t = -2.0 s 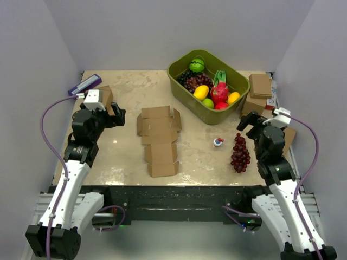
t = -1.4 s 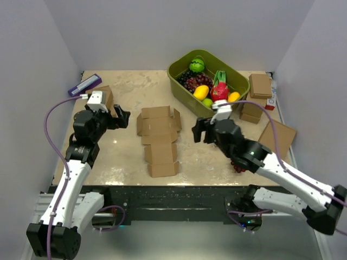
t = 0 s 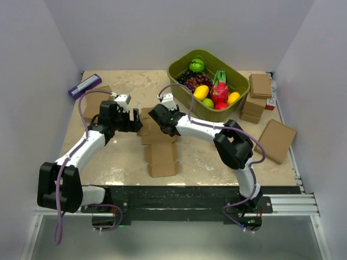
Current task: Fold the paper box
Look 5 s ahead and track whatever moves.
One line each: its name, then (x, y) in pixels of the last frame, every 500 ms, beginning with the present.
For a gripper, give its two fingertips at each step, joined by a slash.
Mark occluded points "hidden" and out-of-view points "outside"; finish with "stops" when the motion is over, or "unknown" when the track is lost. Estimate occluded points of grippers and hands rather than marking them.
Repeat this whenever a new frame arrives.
brown cardboard box blank: (159, 140) (160, 145) (161, 150) (162, 155) (163, 152) (162, 144) (167, 148) (170, 151) (171, 153) (172, 153) (174, 157)
robot's left gripper: (127, 123)/(142, 125) (126, 124)/(142, 126) (133, 127)/(148, 130) (137, 134)/(148, 136) (142, 132)/(142, 132) (139, 120)/(139, 120) (145, 123)/(145, 123) (151, 127)/(151, 127) (152, 127)/(152, 127) (153, 128)/(153, 128) (156, 131)/(156, 131)
robot's right gripper: (175, 120)/(180, 118) (182, 122)/(182, 122) (185, 126)/(185, 126) (185, 132)/(185, 132) (188, 131)/(188, 131) (193, 120)/(210, 120) (178, 122)/(194, 122) (174, 125)/(181, 134) (180, 118)/(188, 126) (179, 122)/(195, 119) (180, 134)/(194, 123)

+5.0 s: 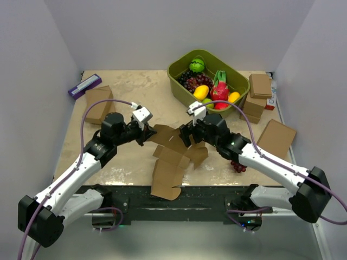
brown cardboard box blank: (175, 157) (171, 156) (165, 155) (164, 161) (164, 167) (164, 165) (165, 166) (164, 158) (166, 154) (170, 152) (174, 152)
robot's left gripper: (156, 131)/(156, 131) (157, 131)/(157, 131) (157, 119)/(166, 133) (166, 125)/(173, 139) (171, 129)/(173, 136) (173, 135)/(173, 136) (170, 134)/(170, 134) (163, 125)/(163, 125) (162, 122)/(162, 122) (163, 122)/(163, 122) (164, 124)/(164, 124)
robot's right gripper: (180, 135)/(194, 124) (187, 136)/(188, 135) (184, 137)/(184, 137) (181, 141)/(181, 141) (181, 143)/(181, 143) (179, 143)/(179, 143) (179, 139)/(192, 130) (170, 131)/(178, 137) (168, 123)/(172, 134) (174, 119)/(176, 130) (182, 116)/(183, 128)

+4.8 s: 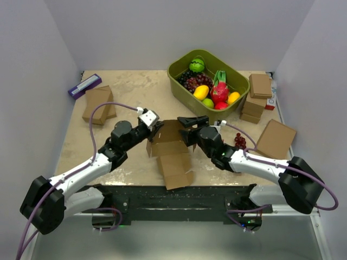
brown cardboard box blank: (172, 152) (179, 153) (184, 150) (187, 150) (189, 151) (189, 151) (189, 151) (189, 151) (190, 151) (192, 151) (194, 152)
robot's left gripper: (163, 123)/(163, 123) (167, 128)/(167, 128) (168, 131)/(168, 133) (153, 120)/(166, 130) (149, 142)/(163, 148) (142, 147)/(156, 150) (138, 147)/(151, 150) (141, 138)/(148, 140) (145, 128)/(158, 131) (153, 126)/(166, 132) (161, 133)/(172, 142)
robot's right gripper: (179, 118)/(180, 129) (182, 117)/(183, 129) (179, 123)/(179, 125) (179, 127)/(179, 127) (181, 129)/(181, 129) (185, 130)/(185, 130) (187, 130)/(187, 130) stops

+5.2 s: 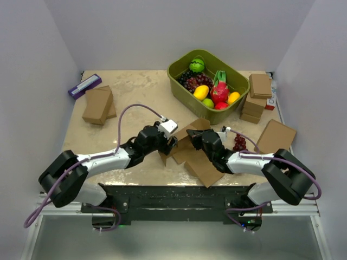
robot's left gripper: (165, 133)/(175, 143) (171, 131)/(180, 140) (169, 130)/(180, 140) (170, 154)/(174, 158) (168, 160)/(170, 162) (176, 156)/(177, 157) (181, 153)/(182, 154) (179, 150)/(185, 154) (158, 137)/(171, 145) (135, 135)/(151, 137) (147, 140)/(161, 145)

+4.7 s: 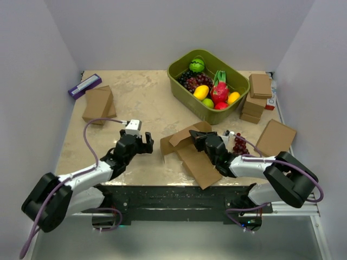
brown cardboard box blank: (194, 153) (196, 153) (198, 152) (199, 153) (200, 152) (200, 152) (201, 153) (204, 152) (208, 150) stops
robot's left gripper: (136, 138)/(152, 140) (153, 139)/(166, 145) (159, 142)/(171, 151) (160, 144)/(171, 154) (164, 146)/(174, 157) (164, 147)/(174, 160) (172, 149)/(179, 161) (180, 152)/(185, 162) (184, 154)/(189, 164) (176, 151)/(186, 164) (176, 144)/(188, 154)

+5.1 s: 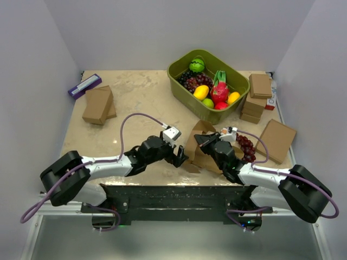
brown cardboard box blank: (209, 149) (209, 149) (207, 154) (203, 158) (201, 159) (200, 158) (200, 158) (200, 158) (202, 158) (208, 158) (211, 159)
robot's left gripper: (176, 146)/(188, 156) (179, 150)/(188, 158) (187, 148)/(187, 148) (180, 148)/(180, 148) (171, 143)/(180, 156) (154, 138)/(168, 148) (150, 150)/(163, 158) (165, 153)/(174, 164) (176, 151)/(182, 162) (181, 153)/(188, 163) (184, 152)/(193, 160)

